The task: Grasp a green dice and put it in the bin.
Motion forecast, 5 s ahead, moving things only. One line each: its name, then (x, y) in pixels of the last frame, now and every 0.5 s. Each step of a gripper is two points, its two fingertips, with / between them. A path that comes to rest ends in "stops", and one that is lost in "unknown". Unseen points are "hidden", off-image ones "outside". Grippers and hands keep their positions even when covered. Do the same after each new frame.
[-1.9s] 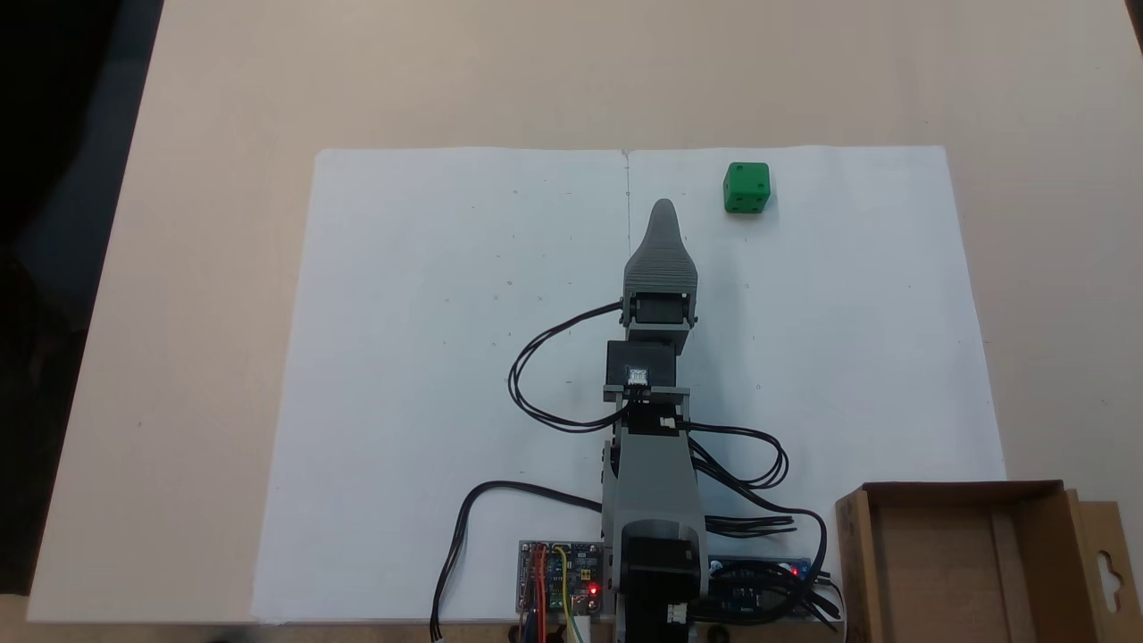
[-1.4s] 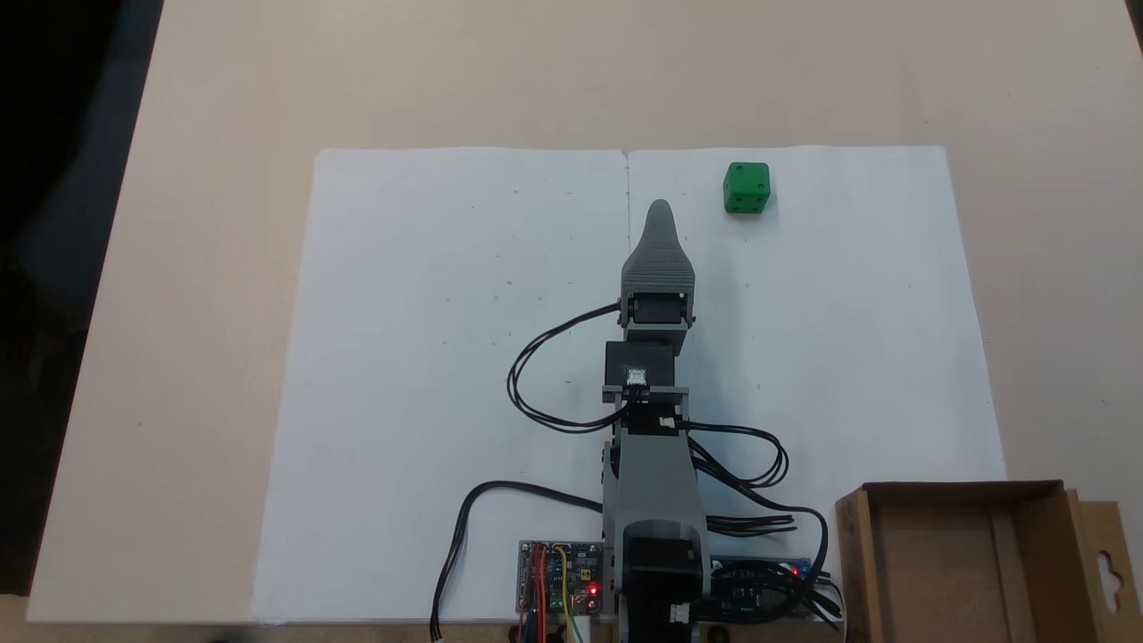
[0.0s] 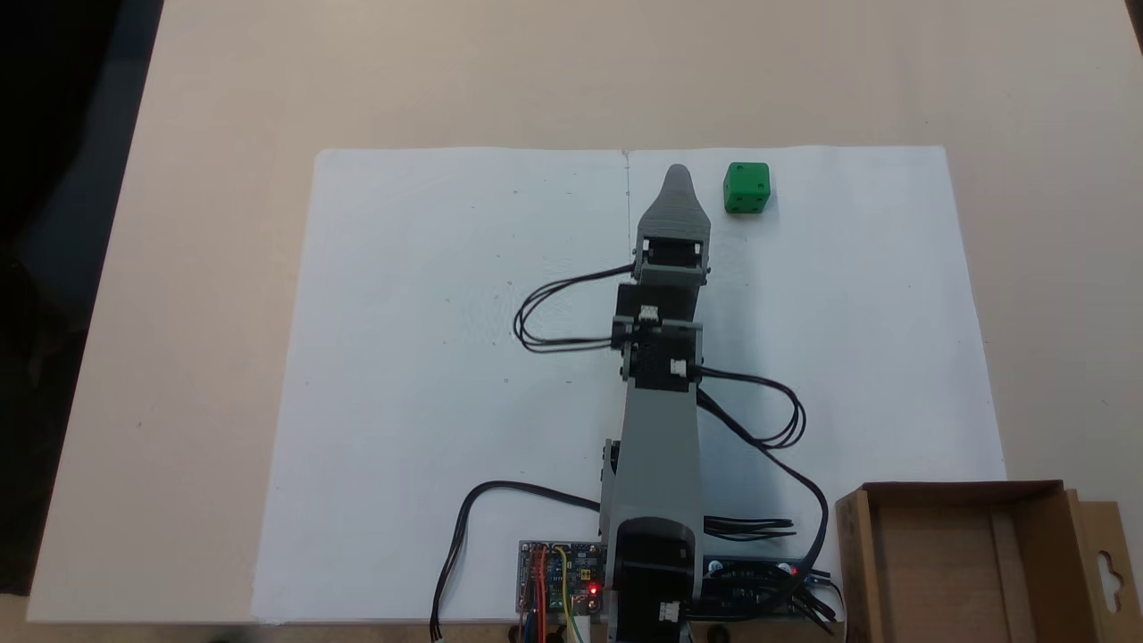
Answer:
gripper: (675, 149)/(664, 191) (704, 110)/(688, 169) (712, 109)/(697, 166) (750, 92)/(733, 145) (749, 107)/(744, 160) (756, 109)/(753, 161) (752, 123)/(752, 173) (746, 133)/(747, 181) stops

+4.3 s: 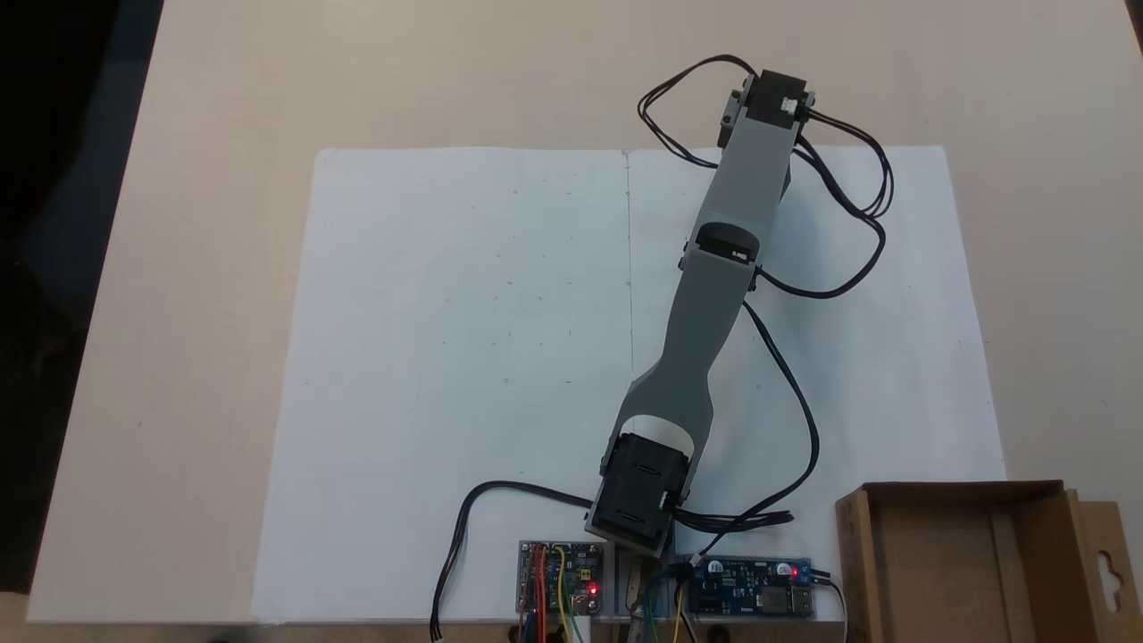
gripper: (743, 134)/(743, 182) (744, 132)/(744, 179) (746, 149)/(746, 181) (753, 154)/(753, 181) (880, 119)/(866, 151) (1047, 230)/(1014, 258) (1127, 375)/(1083, 392) (1126, 486)/(1079, 495) (1090, 557)/(1045, 564) (1037, 556)/(986, 562) (1100, 550)/(1017, 564)

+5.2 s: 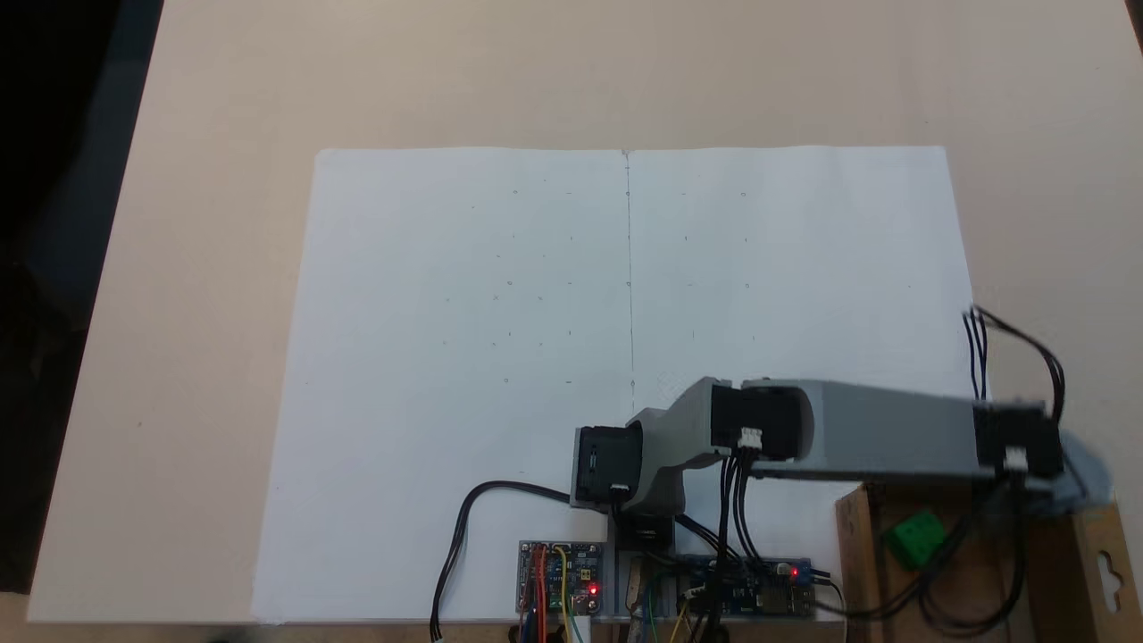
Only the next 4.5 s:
gripper: (1133, 475)/(1053, 501) outside/(1070, 275) outside/(836, 59) (658, 74)/(651, 142) (642, 165)/(637, 225) (640, 228)/(635, 280) (650, 222)/(643, 263) (658, 208)/(650, 242) stops

